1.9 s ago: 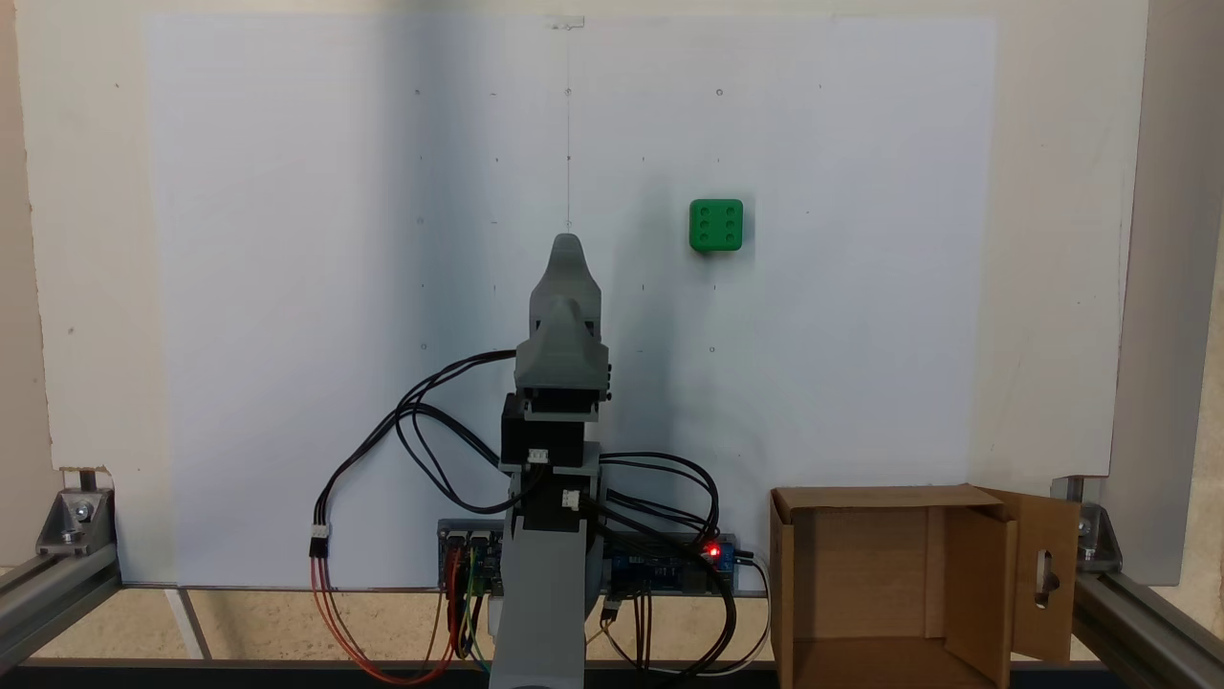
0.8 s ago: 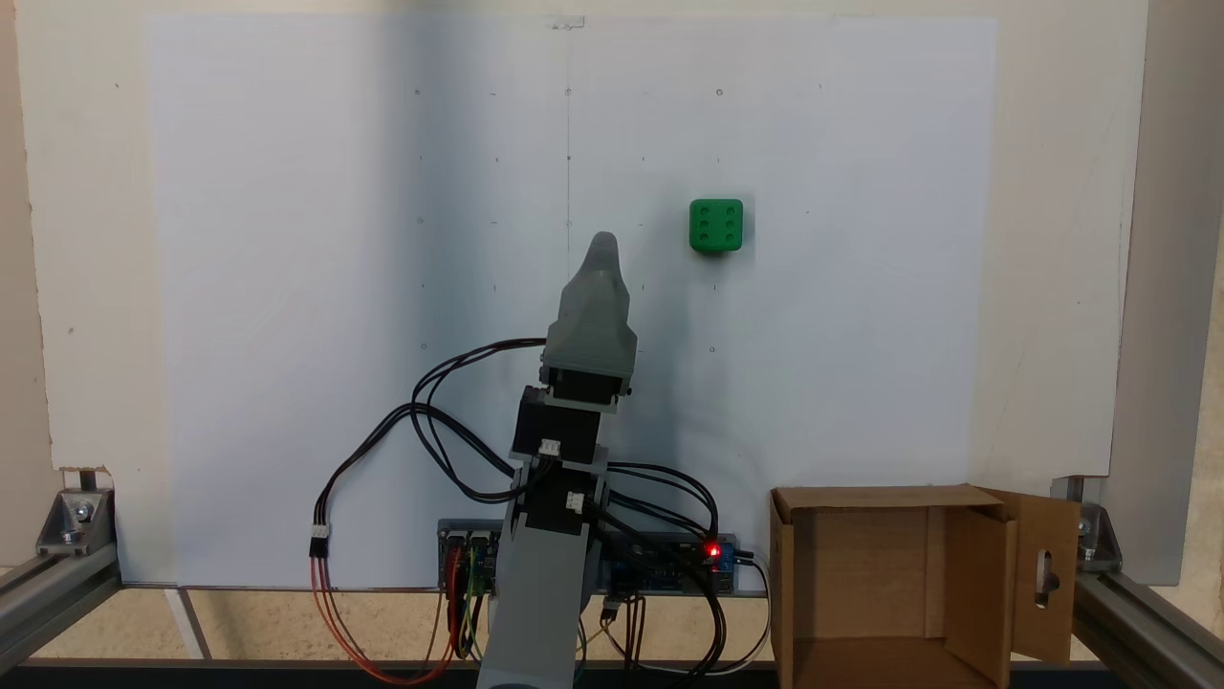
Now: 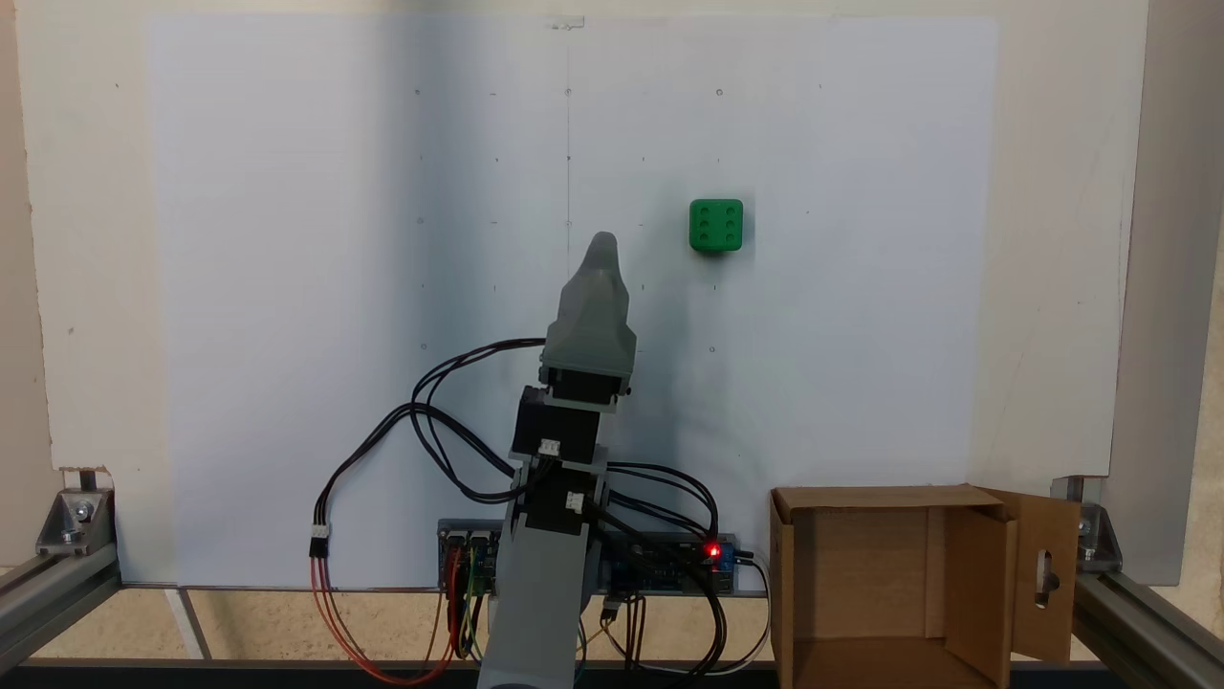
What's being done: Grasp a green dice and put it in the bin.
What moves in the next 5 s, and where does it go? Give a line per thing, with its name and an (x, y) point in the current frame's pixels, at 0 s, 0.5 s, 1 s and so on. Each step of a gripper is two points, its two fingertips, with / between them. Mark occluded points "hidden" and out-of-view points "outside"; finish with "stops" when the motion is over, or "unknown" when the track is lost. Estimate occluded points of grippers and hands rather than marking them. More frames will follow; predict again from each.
gripper: (574, 345)/(581, 289) (562, 329)/(568, 279) (551, 178)/(557, 176) (637, 120)/(619, 184) (688, 171)/(671, 257) (750, 125)/(737, 214) (765, 116)/(750, 203) (751, 113)/(740, 197) (737, 116)/(733, 197) stops

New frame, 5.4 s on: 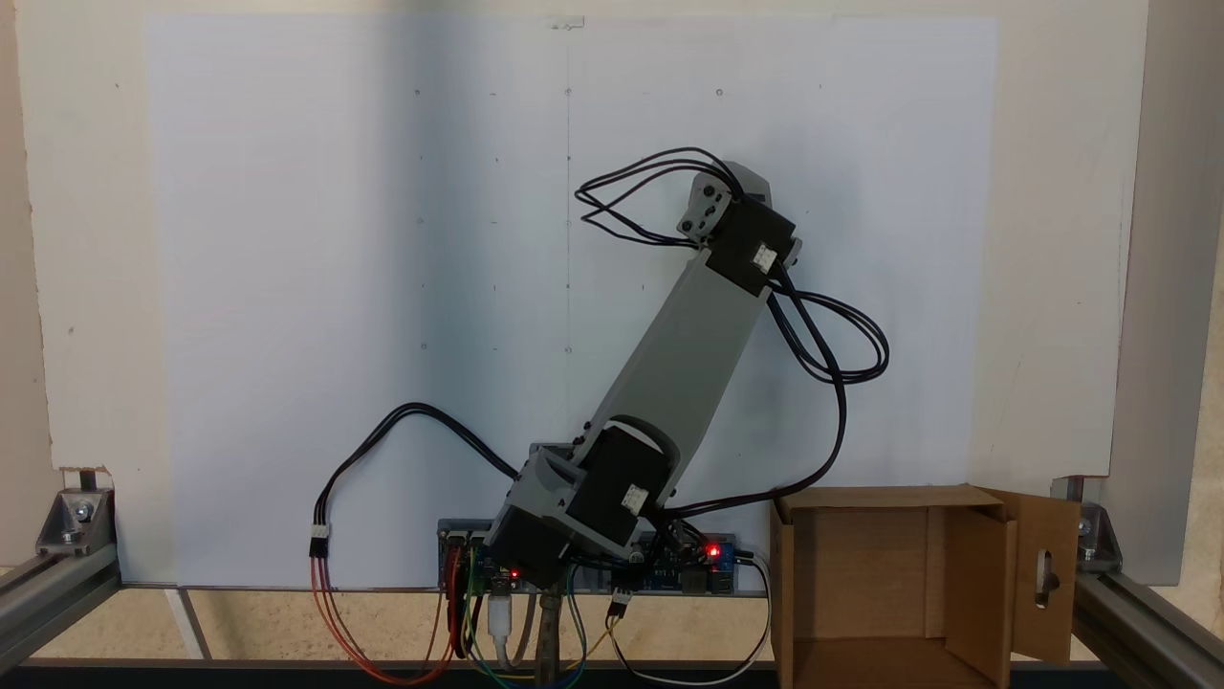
green dice: hidden (715, 224) (717, 230) hidden (790, 377) (915, 512) (936, 581) (910, 563) (873, 545) stops
gripper: (736, 115)/(732, 189) (741, 117)/(737, 184) (742, 142)/(740, 179) (740, 165)/(737, 205) (870, 274)/(839, 304) (1063, 528)/(1014, 525) (1081, 621)/(1036, 611) (1017, 597)/(970, 593) (1161, 617)/(1059, 592) (1002, 205)/(919, 222) (576, 139)/(571, 181)

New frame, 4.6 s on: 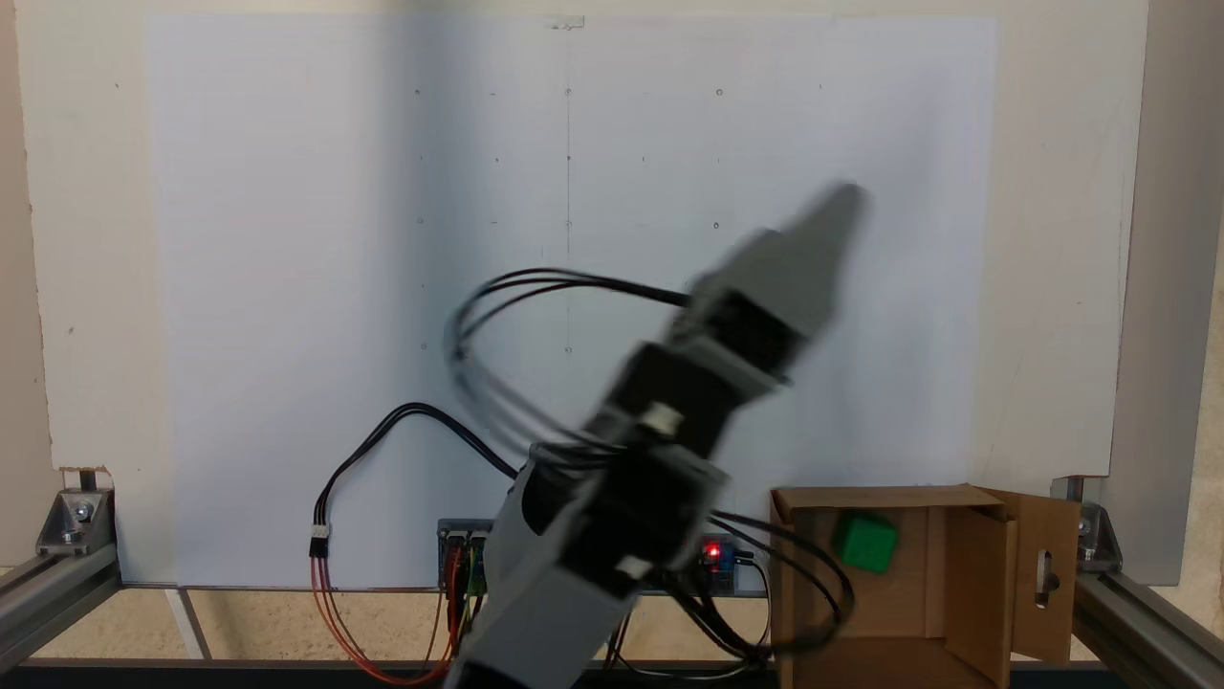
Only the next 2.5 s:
gripper: (849, 138)/(792, 173) (570, 153)/(567, 191) (553, 180)/(555, 186) (552, 262)/(554, 233) (544, 401)/(547, 321) (543, 420)/(545, 333)

